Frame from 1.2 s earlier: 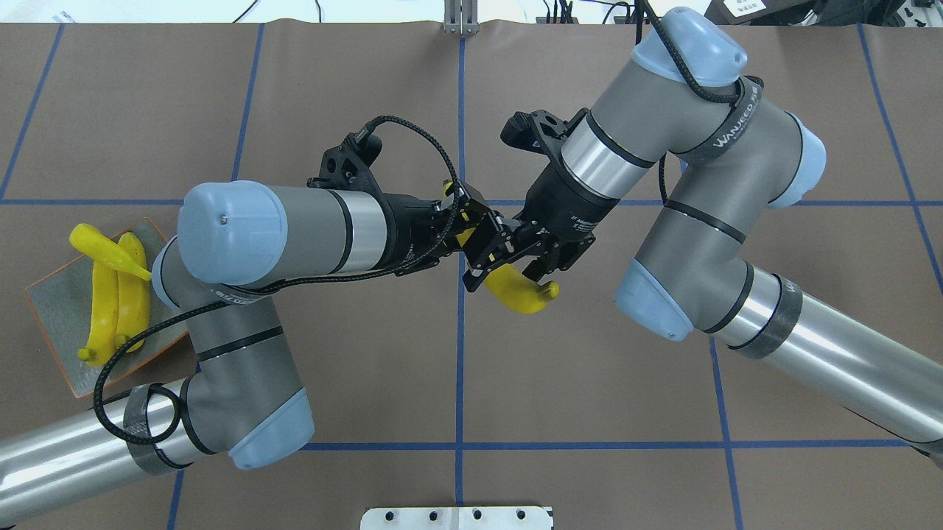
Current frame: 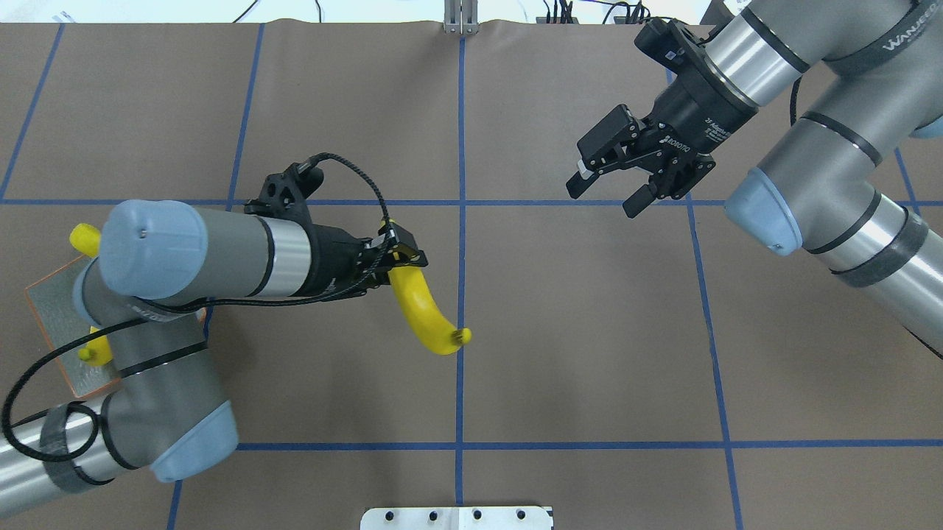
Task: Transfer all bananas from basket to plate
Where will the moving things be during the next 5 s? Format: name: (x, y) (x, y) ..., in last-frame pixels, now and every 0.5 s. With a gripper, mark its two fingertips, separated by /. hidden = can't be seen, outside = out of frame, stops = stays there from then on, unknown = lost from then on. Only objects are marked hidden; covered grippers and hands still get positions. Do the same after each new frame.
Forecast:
yellow banana: (417, 297) (330, 290) (246, 281) (197, 261) (179, 253) (171, 255) (164, 258) (158, 261) (158, 261) (157, 262) (158, 268)
robot's left gripper: (405, 274)/(427, 258) (318, 286)/(341, 275) (244, 262)/(267, 254) (195, 241)/(218, 236) (178, 233)/(202, 228) (162, 234)/(186, 231) (155, 239)/(179, 237) (156, 240)/(179, 237) (157, 240)/(179, 237) (156, 240)/(179, 237) (146, 248)/(169, 246)
robot's right gripper: (571, 195)/(623, 213) (583, 185)/(634, 203) (587, 182)/(639, 198) (593, 182)/(645, 198) (594, 183)/(645, 199) stops

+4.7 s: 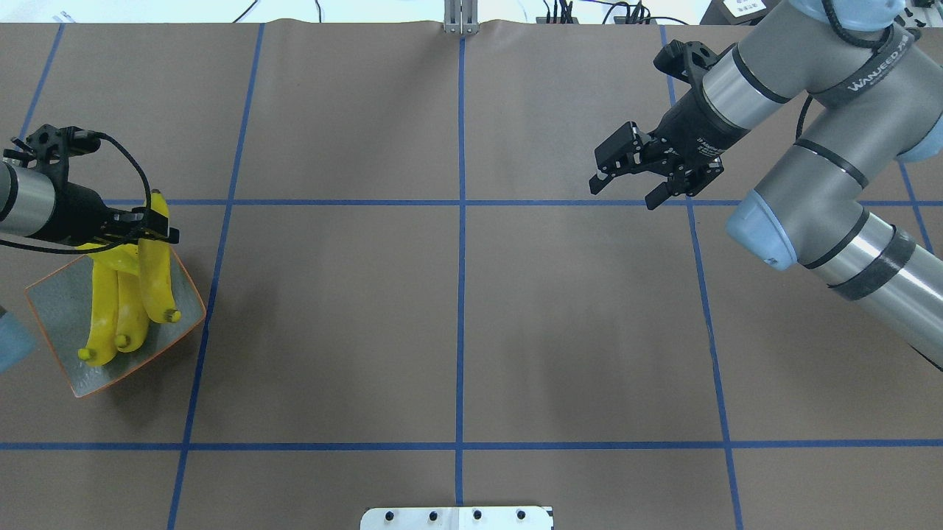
robot's left gripper: (155, 241)/(178, 238) (144, 250)/(169, 247) (137, 250)/(174, 246) (135, 242)/(182, 237) (85, 195)/(133, 184) outside/(10, 142) outside outside outside outside outside
robot's right gripper: (594, 191)/(645, 205) (594, 191)/(645, 205) (595, 191)/(646, 205) (597, 185)/(649, 199) (666, 153)/(717, 162) (808, 136)/(863, 131) outside outside outside outside outside

